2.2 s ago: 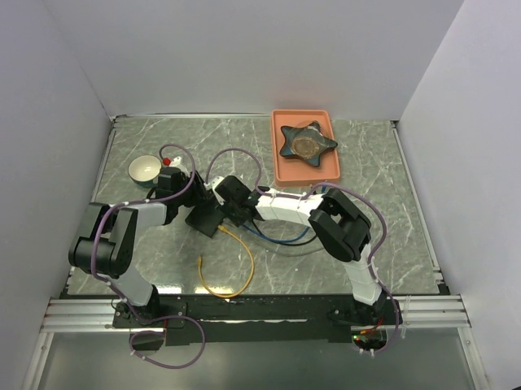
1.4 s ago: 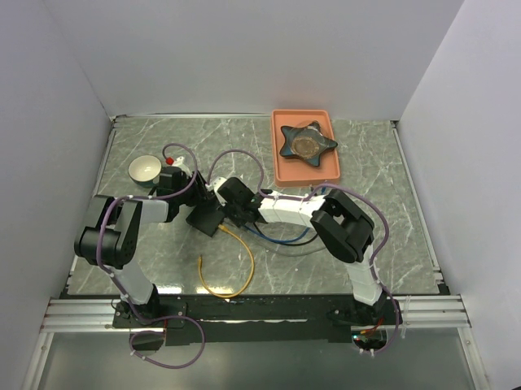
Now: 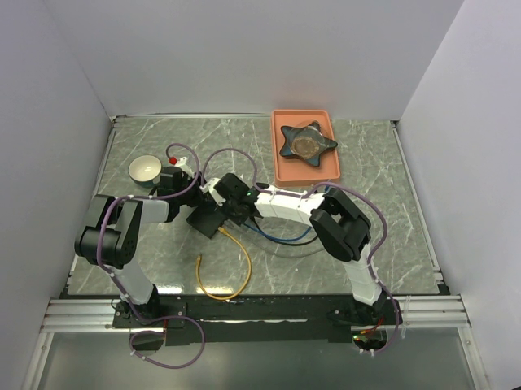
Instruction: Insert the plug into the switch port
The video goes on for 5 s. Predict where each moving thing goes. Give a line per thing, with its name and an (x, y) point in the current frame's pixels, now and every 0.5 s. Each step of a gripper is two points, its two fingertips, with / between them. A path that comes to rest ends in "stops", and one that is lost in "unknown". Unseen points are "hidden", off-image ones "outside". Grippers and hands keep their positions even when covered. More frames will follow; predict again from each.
yellow cable: (225, 270) (224, 269) (220, 266) (218, 264) (217, 263) (217, 262) (220, 267) stops
robot's left gripper: (209, 197)/(218, 194) (210, 195)/(217, 193) (214, 190)/(219, 189) (215, 189)/(221, 188) (214, 189)/(220, 188) (214, 189)/(220, 188) (205, 197)/(222, 192) (193, 191)/(214, 184) (175, 178)/(196, 174) stops
robot's right gripper: (235, 219)/(235, 219) (234, 219)/(234, 219) (235, 216)/(235, 216) (235, 214)/(235, 214) (235, 213)/(235, 213) (235, 213)/(235, 213) (227, 215)/(237, 208) (219, 199)/(241, 185) (233, 198)/(255, 185) (244, 204)/(261, 195) (250, 219)/(261, 214)

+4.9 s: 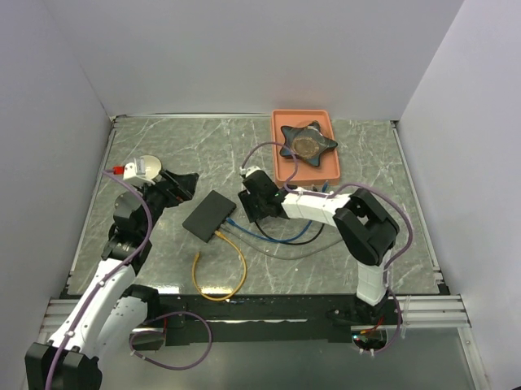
black cable with plug: (288, 234) (290, 232) (323, 193) (323, 196) (288, 224) (276, 228) (279, 214) (275, 216) (275, 216) (275, 210) (274, 203)
robot's left gripper: (175, 179)/(195, 173) (176, 180)/(196, 174) (175, 182)/(196, 176) (177, 183)/(197, 176) (197, 186)/(215, 185) (217, 185)/(227, 192) (230, 194)/(237, 203) (240, 196)/(243, 211) (248, 201)/(250, 210) (252, 203)/(252, 203) (252, 183)/(252, 184)
robot's right gripper: (250, 216)/(263, 210) (254, 214)/(254, 214) (294, 155)/(294, 155) (307, 142)/(307, 142) (250, 225)/(250, 225) (242, 218)/(242, 218) (249, 208)/(249, 208) (250, 218)/(250, 218) (251, 218)/(251, 218) (251, 217)/(253, 200) (258, 193)/(274, 177)

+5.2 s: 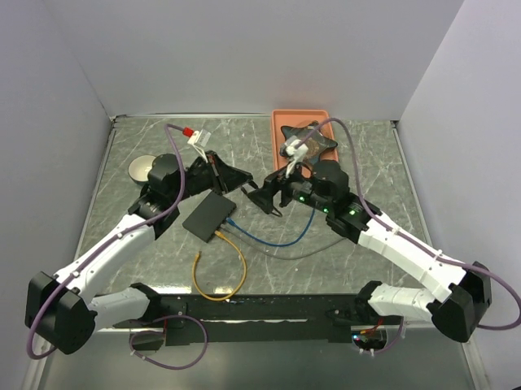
black cable with plug: (274, 200) (267, 202) (266, 202) (265, 202) (264, 204) (263, 204) (265, 206) (270, 211) (271, 219) stops
robot's left gripper: (251, 175)/(251, 175) (250, 177)/(250, 177) (251, 177)/(251, 177) (251, 177)/(252, 177) (246, 177)/(256, 177) (217, 169)/(237, 164) (187, 180)/(212, 169) (196, 198)/(219, 189) (196, 204)/(217, 194) (200, 204)/(219, 194) (201, 203)/(219, 194)
robot's right gripper: (249, 193)/(268, 177) (250, 190)/(260, 181) (250, 190)/(256, 184) (253, 188)/(253, 188) (254, 187)/(254, 187) (254, 187)/(254, 187) (251, 194)/(251, 194) (246, 205)/(246, 205) (243, 221)/(243, 221) stops

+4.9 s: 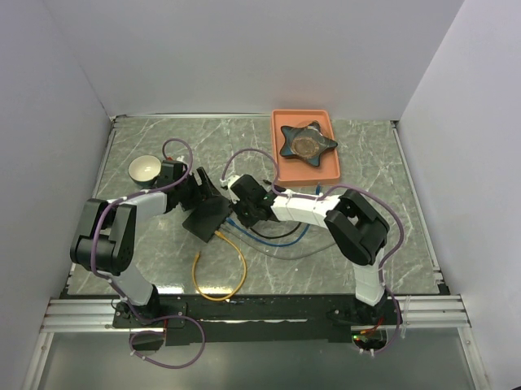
robot's left gripper: (201, 203)/(219, 194) (203, 203)/(219, 194) (203, 202)/(219, 194) (204, 202)/(219, 194) (204, 202)/(220, 194) (205, 201)/(220, 195) (206, 202)/(217, 197) (207, 201)/(216, 198) (208, 199)/(215, 197) (210, 196)/(216, 194) (211, 192)/(217, 190)
robot's right gripper: (244, 222)/(244, 222) (240, 219)/(240, 219) (240, 219)/(240, 219) (241, 218)/(241, 218) (240, 218)/(240, 218) (240, 217)/(240, 217) (240, 216)/(240, 216) (241, 216)/(241, 216) (240, 214)/(240, 214) (240, 212)/(240, 212) (240, 208)/(240, 208)

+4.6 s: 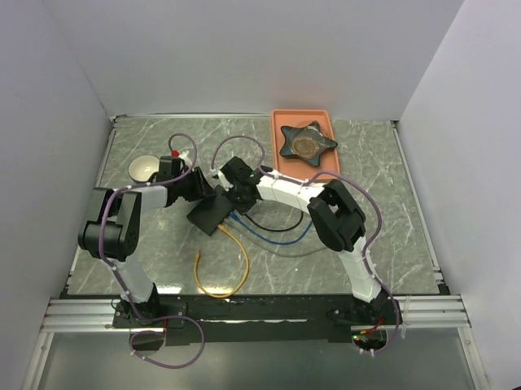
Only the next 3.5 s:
yellow cable: (223, 267) (223, 263) (224, 261) (226, 261) (234, 261) stops
robot's left gripper: (210, 196)/(216, 194) (212, 192)/(217, 190) (214, 190)/(220, 189) (210, 192)/(223, 189) (192, 201)/(211, 191) (173, 178)/(192, 171) (165, 174)/(183, 166) (167, 175)/(186, 167)
robot's right gripper: (240, 212)/(240, 212) (240, 208)/(240, 208) (242, 206)/(242, 206) (240, 207)/(242, 206) (228, 202)/(242, 191) (233, 178)/(257, 163) (256, 169)/(282, 155) (254, 170)/(280, 156)

